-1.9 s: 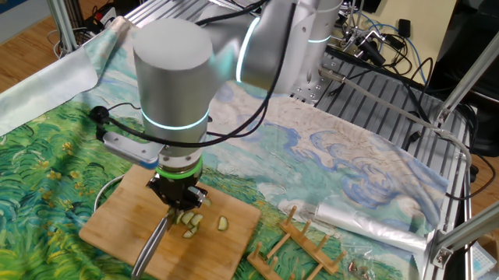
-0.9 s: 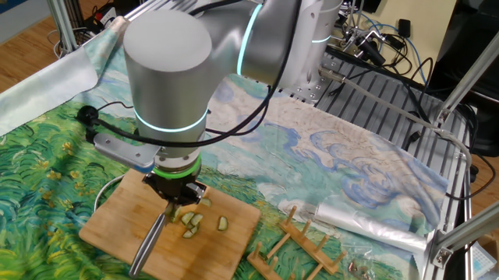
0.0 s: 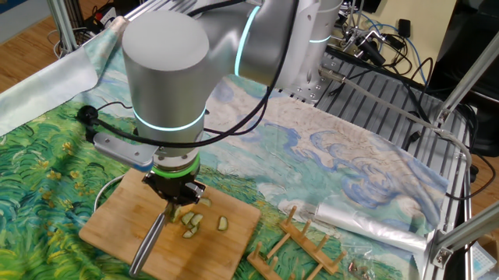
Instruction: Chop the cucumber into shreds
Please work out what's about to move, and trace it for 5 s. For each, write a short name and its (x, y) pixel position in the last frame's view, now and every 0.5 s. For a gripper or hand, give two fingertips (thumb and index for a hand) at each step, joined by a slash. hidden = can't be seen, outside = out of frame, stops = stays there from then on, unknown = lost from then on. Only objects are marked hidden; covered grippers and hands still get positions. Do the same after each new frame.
gripper: (177, 206)/(177, 206) (179, 208)/(178, 208) (177, 202)/(176, 202) (175, 201)/(175, 201) (176, 204)/(175, 203) (178, 209)/(178, 208) (171, 206)/(170, 206) (169, 200)/(168, 200) (170, 206)/(169, 206) stops

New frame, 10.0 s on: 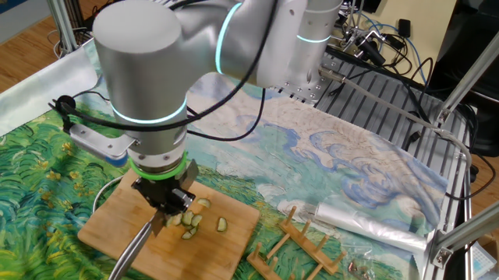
steel cleaver: (154, 220) (155, 224) (155, 226) (154, 230) (153, 230) (155, 235) (165, 239) (188, 241) (217, 234) (240, 221) (246, 217)
dark green cucumber piece: (168, 221) (169, 225) (168, 229) (167, 234) (168, 239) stops
pale cucumber slice: (170, 222) (171, 226) (169, 229) hidden (155, 236) stops
human hand: outside (127, 278)/(153, 256) (131, 261)/(155, 238) (139, 258)/(163, 237) (138, 275)/(160, 262) outside outside outside outside outside outside
gripper: (169, 216)/(168, 216) (169, 222)/(168, 221) (167, 224)/(166, 224) (166, 226)/(165, 226) (165, 225)/(164, 225) (170, 227)/(169, 227) (182, 232)/(182, 232) (212, 231)/(211, 230) (244, 221)/(243, 220) (261, 211)/(260, 211) (261, 214)/(260, 213)

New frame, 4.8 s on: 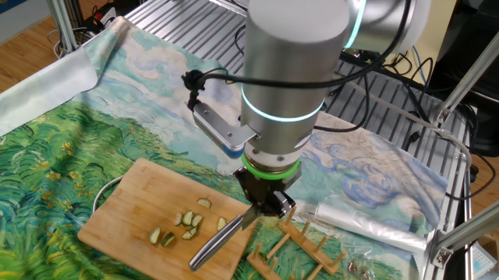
steel cleaver: (246, 216) (246, 218) (247, 220) (250, 223) (262, 230) (270, 235) (273, 241) (273, 246) (271, 250) (269, 254) (269, 255)
gripper: (261, 211)/(261, 210) (261, 212)/(261, 212) (261, 212)/(260, 211) (263, 213)/(263, 213) (281, 222)/(280, 222) (283, 229)/(282, 229) (284, 239)/(284, 238) (282, 245)/(281, 244) (279, 248)/(279, 248) (276, 254)/(275, 254) (275, 255)/(275, 255)

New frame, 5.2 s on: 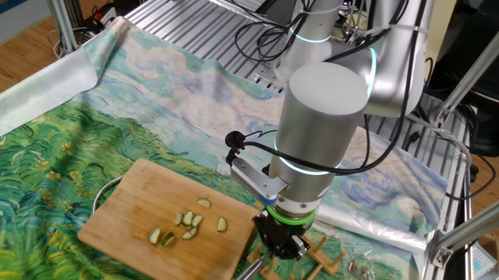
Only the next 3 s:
gripper: (275, 256)/(275, 255) (281, 261)/(269, 249) (283, 258)/(269, 245) (282, 241)/(267, 228) (256, 223)/(248, 218) (232, 220)/(223, 216) (228, 223)/(219, 219)

